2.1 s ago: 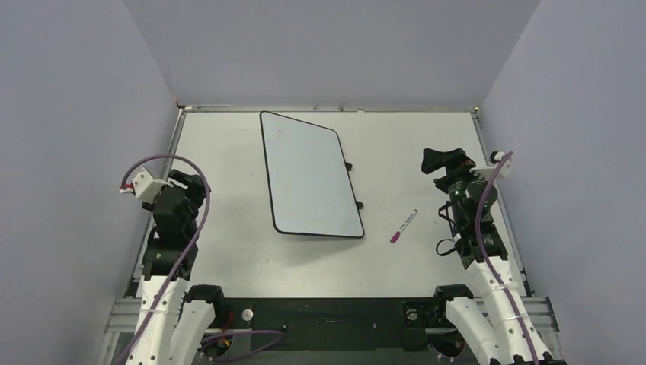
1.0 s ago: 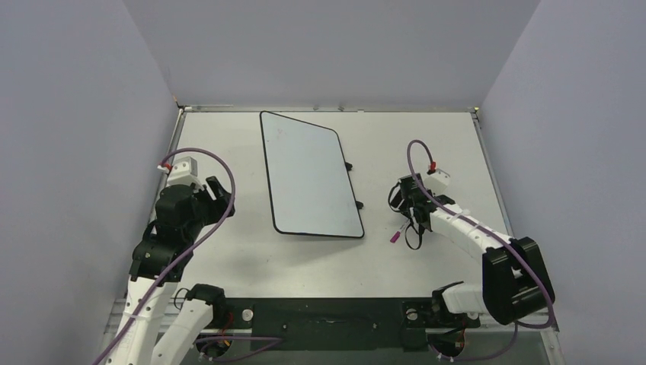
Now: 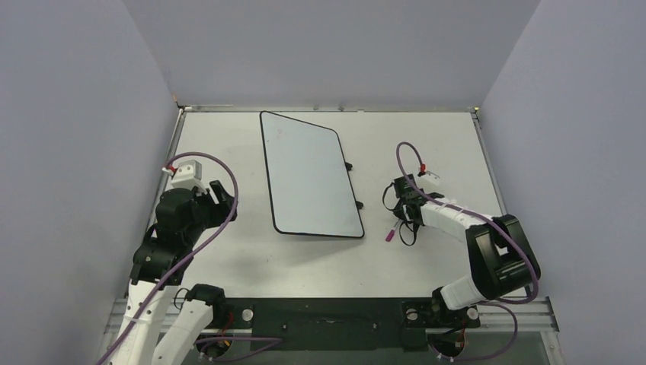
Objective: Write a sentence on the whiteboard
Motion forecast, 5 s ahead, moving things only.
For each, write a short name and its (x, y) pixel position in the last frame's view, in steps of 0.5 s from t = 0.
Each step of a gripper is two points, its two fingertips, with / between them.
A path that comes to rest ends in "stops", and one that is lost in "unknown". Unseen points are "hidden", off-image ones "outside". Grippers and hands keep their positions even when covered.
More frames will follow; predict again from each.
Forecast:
white marker pen: (399, 224) (405, 211) (403, 198) (401, 186) (402, 181) (405, 179) (402, 184) (396, 192) (391, 199) stops
magenta marker cap: (390, 236) (396, 223) (393, 211) (389, 199) (390, 195) (391, 193) (386, 195) (380, 200) (374, 204) (370, 206) (368, 205)
robot's left gripper: (214, 203)/(235, 199) (235, 196)/(254, 196) (295, 173)/(309, 180) (338, 168)/(351, 176) (378, 190)/(387, 200) (395, 194)/(398, 198) (395, 196)/(396, 198) (387, 201)/(388, 204) (380, 206)/(381, 209) (376, 207)/(376, 210) (370, 194)/(371, 206)
robot's right gripper: (402, 213)/(404, 214) (412, 197)/(414, 199) (415, 176)/(417, 178) (410, 173)/(411, 175) (409, 169)/(411, 172) (410, 169)/(412, 172) (394, 175)/(403, 182) (382, 187)/(388, 189) (377, 193)/(381, 194) (375, 200)/(377, 199) (375, 198)/(377, 198)

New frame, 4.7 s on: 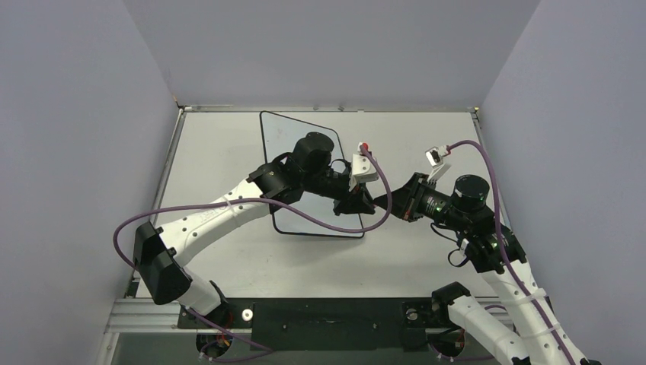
white marker pen: (388, 202) (387, 201) (387, 201) (388, 200) (388, 198) (391, 195) (397, 189) (406, 182) (410, 184) stops
magenta marker cap: (369, 206) (367, 205) (367, 204) (368, 203) (367, 203) (357, 205) (341, 205) hidden hidden hidden (225, 213)
robot's left gripper: (375, 207)/(375, 210) (360, 193)/(362, 206) (362, 191)/(365, 205) (372, 204)/(373, 210) (371, 205)/(372, 209) (355, 208)/(356, 212) (346, 209)/(348, 213) (307, 188)/(310, 191) (215, 185)/(218, 183) (215, 216)/(218, 214) (210, 216)/(217, 210)
robot's right gripper: (375, 200)/(376, 200) (376, 197)/(378, 197) (375, 197)/(377, 197) (375, 196)/(376, 196) (373, 194)/(375, 194) (380, 189)/(382, 190) (388, 187)/(390, 187) (399, 176)/(402, 177) (402, 179)/(404, 180) (400, 185)/(402, 186) (401, 186)/(403, 187)

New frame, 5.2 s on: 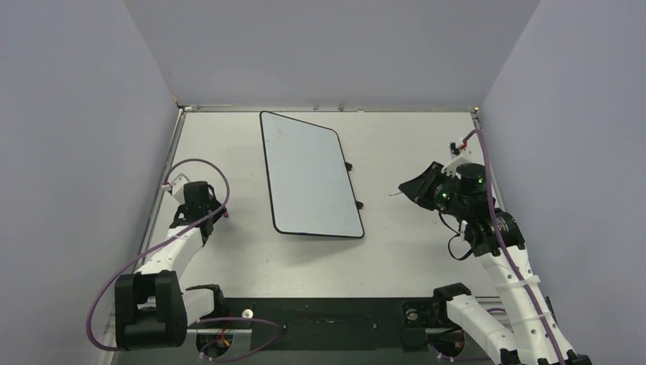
black-framed whiteboard: (310, 179) (310, 179) (315, 178) (320, 177) (329, 179) (343, 188) (350, 194) stops
white marker pen: (411, 189) (412, 190) (414, 192) (417, 195) (419, 197) (422, 199) (423, 200) (416, 199) (403, 197) (384, 196) (378, 196)
robot's left gripper: (209, 214)/(217, 207) (221, 155)/(229, 150) (250, 136)/(258, 133) (261, 127)/(269, 125) (304, 118)/(312, 118) (343, 120)/(350, 124) (351, 128)/(362, 135) (317, 105)/(332, 112) (305, 136)/(321, 145) (301, 135)/(315, 145) (309, 152)/(318, 158)
robot's right gripper: (401, 186)/(403, 187) (401, 187)/(404, 188) (406, 191)/(409, 192) (408, 193)/(411, 193) (410, 195)/(413, 195) (412, 195)/(415, 196) (412, 196)/(415, 197) (411, 196)/(414, 196) (395, 193)/(397, 193) (374, 191)/(377, 191) (365, 192)/(367, 192)

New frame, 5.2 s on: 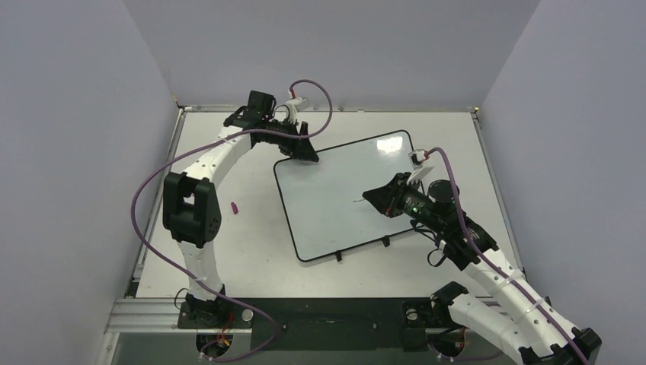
white marker pen: (376, 197) (363, 194) (349, 190) (338, 188) (338, 188) (337, 188) (337, 189) (337, 189) (334, 189) (327, 189) (325, 187)
robot's left gripper: (311, 154)/(319, 159) (314, 155)/(319, 157) (314, 160)/(319, 162) (313, 160)/(318, 161) (313, 157)/(320, 159) (313, 157)/(319, 159) (313, 162)/(319, 164) (314, 158)/(318, 159) (322, 161)/(323, 161) stops
robot's right gripper: (364, 193)/(366, 193) (354, 189)/(356, 189) (343, 181)/(346, 180) (324, 184)/(326, 183) (323, 184)/(325, 182) (325, 185)/(328, 183) (325, 186)/(328, 184) (325, 186)/(327, 185) (323, 184)/(326, 183) (317, 179)/(319, 178) (313, 182)/(316, 180)

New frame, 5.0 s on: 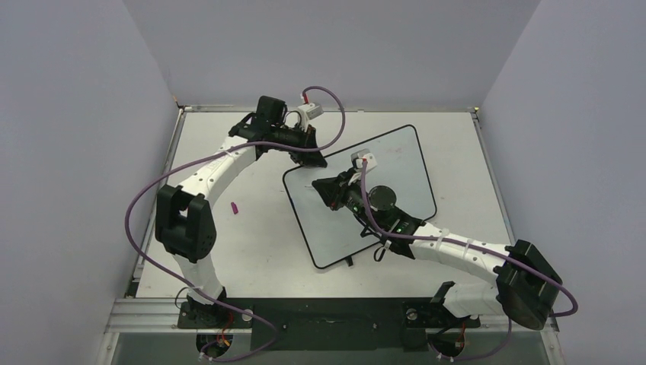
white marker pen: (325, 187) (327, 187) (328, 193) (330, 199) (330, 192) (336, 194) (342, 199) (341, 194) stops
robot's right gripper: (314, 181)/(316, 180) (316, 181)/(319, 180) (321, 193)/(324, 192) (320, 192)/(323, 191) (320, 182)/(323, 181) (327, 183)/(330, 183) (332, 191)/(335, 191) (336, 182)/(339, 182) (327, 185)/(331, 184) (331, 182)/(334, 181) (332, 180)/(335, 180)

